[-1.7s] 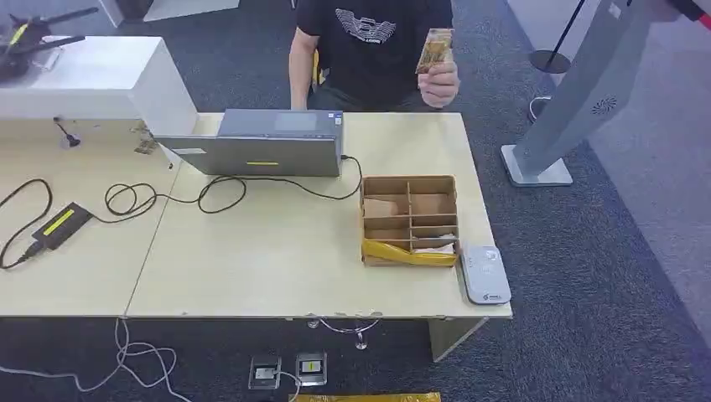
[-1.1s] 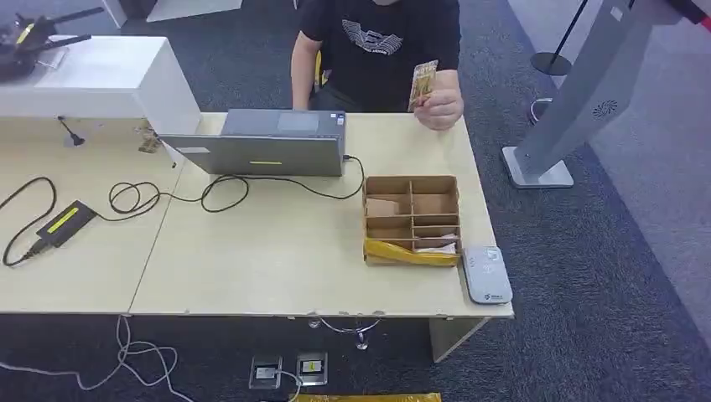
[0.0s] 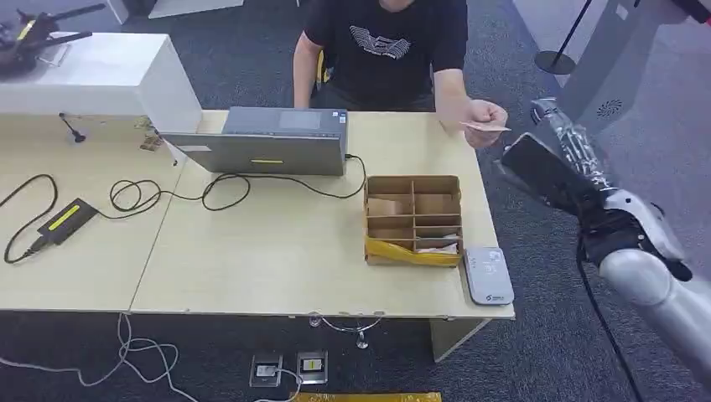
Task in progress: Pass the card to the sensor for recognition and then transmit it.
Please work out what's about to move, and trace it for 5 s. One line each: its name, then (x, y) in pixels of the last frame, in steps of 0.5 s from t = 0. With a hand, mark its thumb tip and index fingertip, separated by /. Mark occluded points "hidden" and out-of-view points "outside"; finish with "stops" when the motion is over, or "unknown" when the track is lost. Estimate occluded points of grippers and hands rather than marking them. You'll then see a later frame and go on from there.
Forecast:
tan printed card: (485, 127) (496, 169) (506, 194) hidden hidden hidden hidden hidden (493, 242) (509, 233) (510, 202)
human hand: (483, 118)/(488, 128) (496, 161)/(504, 168) (509, 186)/(515, 192) (517, 174)/(517, 181) (521, 147)/(517, 154) (442, 127)/(437, 134) (363, 107)/(358, 113) (346, 104)/(339, 110) (343, 104)/(335, 110) (341, 104)/(334, 110) (351, 106)/(348, 114)
five-fingered robot hand: (531, 135)/(534, 107) (515, 158)/(515, 136) (512, 174)/(508, 148) (517, 182)/(513, 155) (521, 189)/(521, 167) (507, 211)/(509, 193) (493, 234)/(497, 220) (485, 245)/(489, 230) (487, 245)/(492, 230) (505, 235)/(512, 221) (506, 205)/(514, 189)

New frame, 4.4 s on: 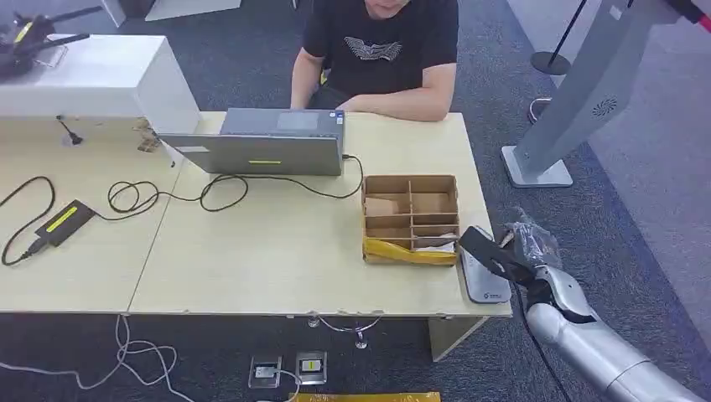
tan printed card: (508, 239) (513, 209) (497, 173) (474, 151) (441, 147) (409, 143) (390, 141) stops
human hand: (342, 104)/(334, 110) (338, 104)/(330, 110) (406, 114)/(419, 129) (439, 122)/(462, 141) (419, 129)/(435, 143) (399, 135)/(408, 144) (387, 138)/(391, 145) (384, 138)/(389, 145) stops
five-fingered robot hand: (504, 241)/(511, 228) (509, 212)/(518, 197) (494, 179)/(500, 158) (483, 162)/(487, 136) (479, 172)/(479, 140) (475, 181)/(470, 144) (468, 194)/(461, 155) (456, 214)/(449, 177) (445, 234)/(438, 198) (438, 243)/(432, 207) (434, 245)/(429, 207)

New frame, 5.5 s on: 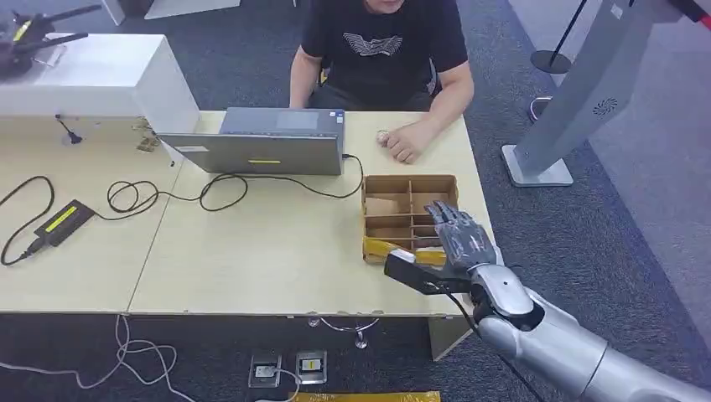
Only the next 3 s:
cardboard divider box with yellow tape: (410, 219) (410, 219) (410, 219) (414, 231) stops
five-fingered robot hand: (431, 247)/(427, 207) (432, 248)/(428, 207) (428, 259)/(432, 222) (426, 262)/(429, 238) (424, 262)/(422, 242) (425, 225)/(424, 195) (426, 179)/(428, 136)

